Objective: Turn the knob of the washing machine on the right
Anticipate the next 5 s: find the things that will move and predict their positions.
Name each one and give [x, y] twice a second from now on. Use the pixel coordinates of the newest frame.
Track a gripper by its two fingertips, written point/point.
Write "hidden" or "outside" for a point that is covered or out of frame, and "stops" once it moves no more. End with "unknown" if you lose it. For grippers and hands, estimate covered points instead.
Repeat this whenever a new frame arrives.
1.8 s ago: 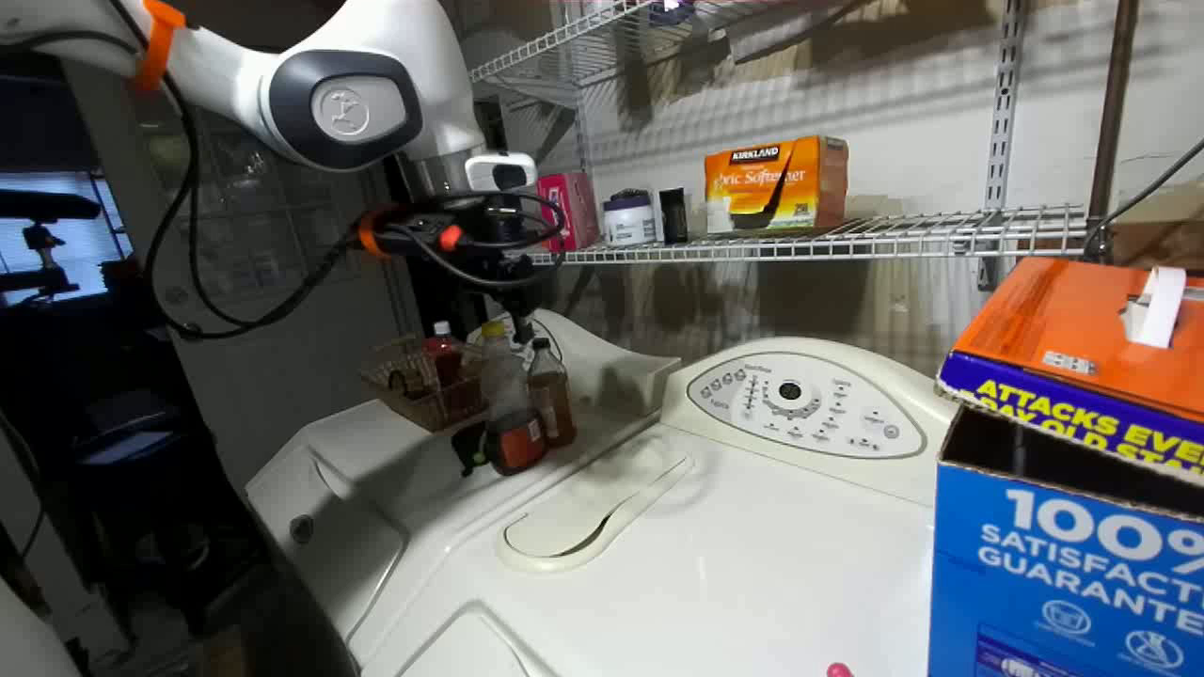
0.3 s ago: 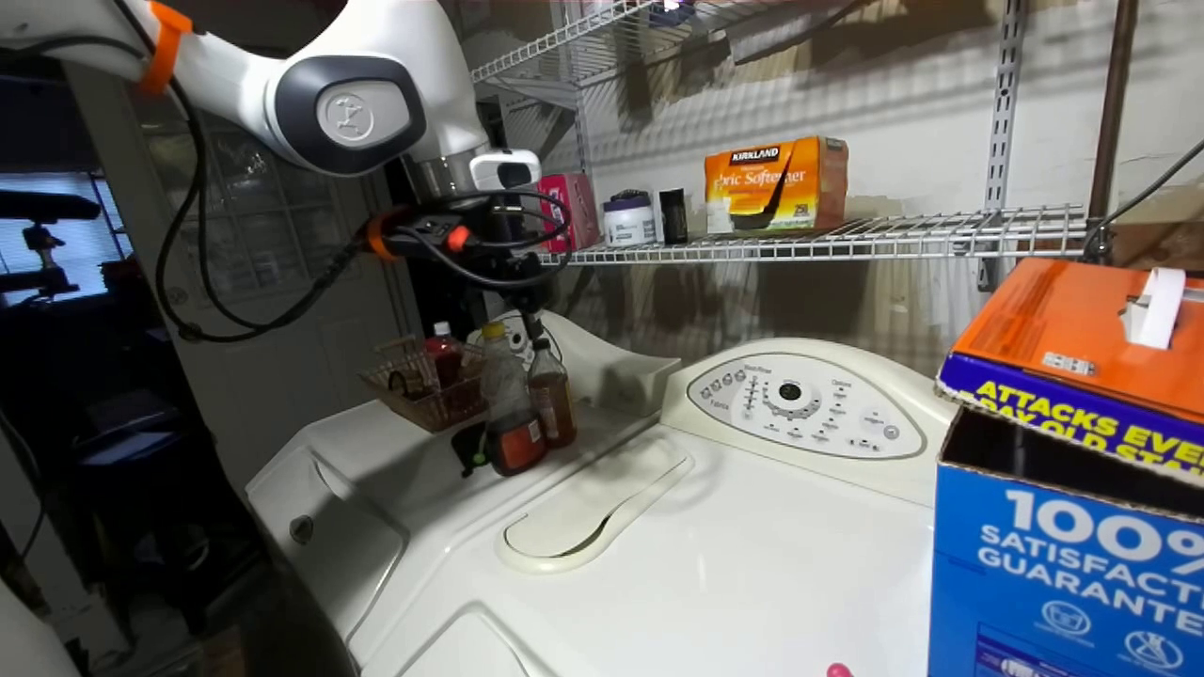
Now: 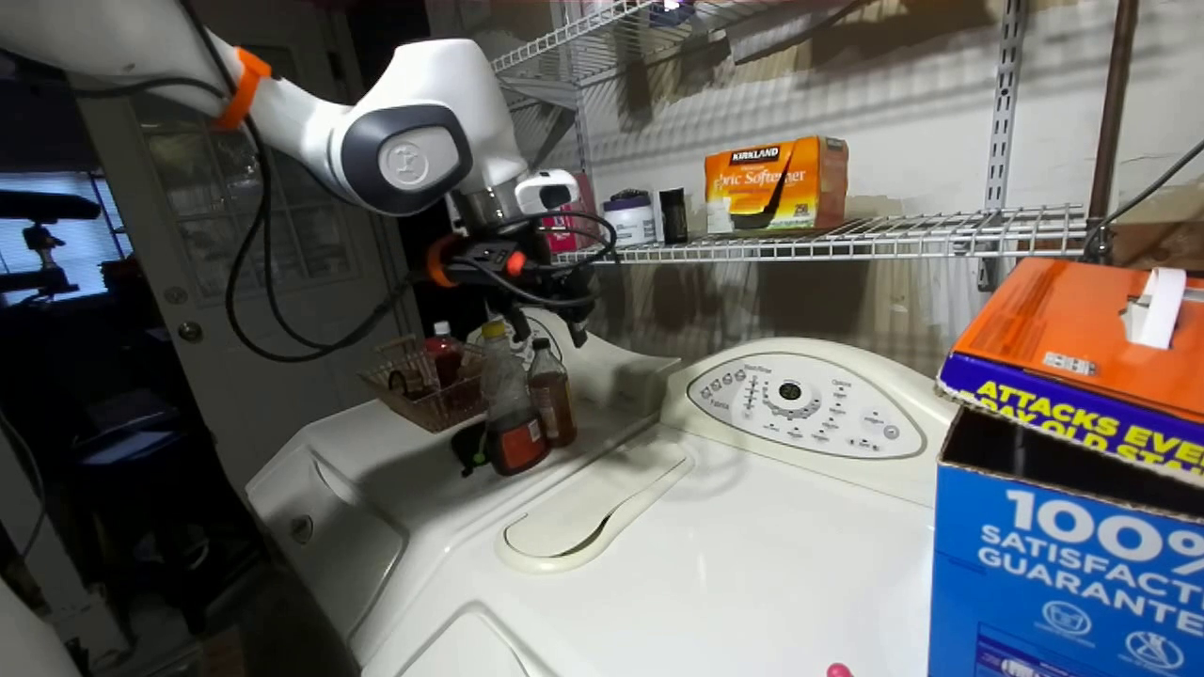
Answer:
gripper: [581, 343]/[529, 337] [663, 365]/[610, 360] [725, 383]/[679, 375] [738, 391]/[722, 388] [755, 402]/[755, 402] [766, 413]/[765, 413] [766, 413]/[765, 413] [765, 418]/[764, 418] [773, 419]/[773, 419] [786, 423]/[786, 423] [794, 424]/[793, 423]

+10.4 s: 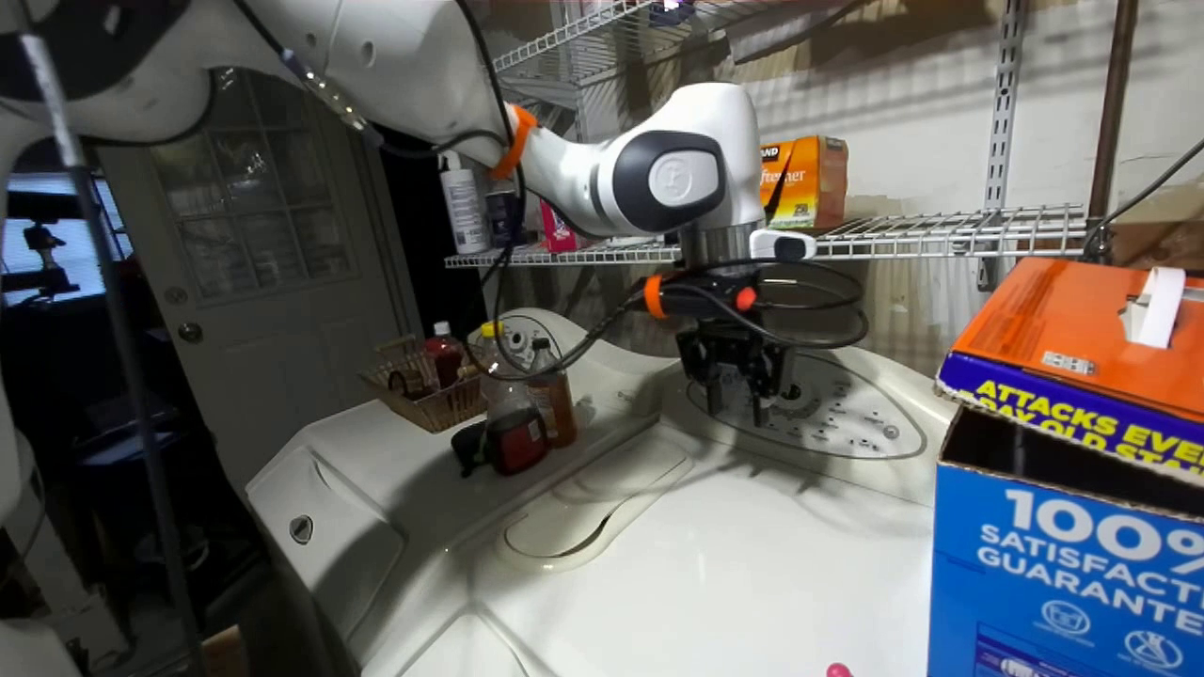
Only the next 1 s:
gripper: [763, 425]/[722, 415] [674, 368]/[610, 356] [637, 341]/[571, 332]

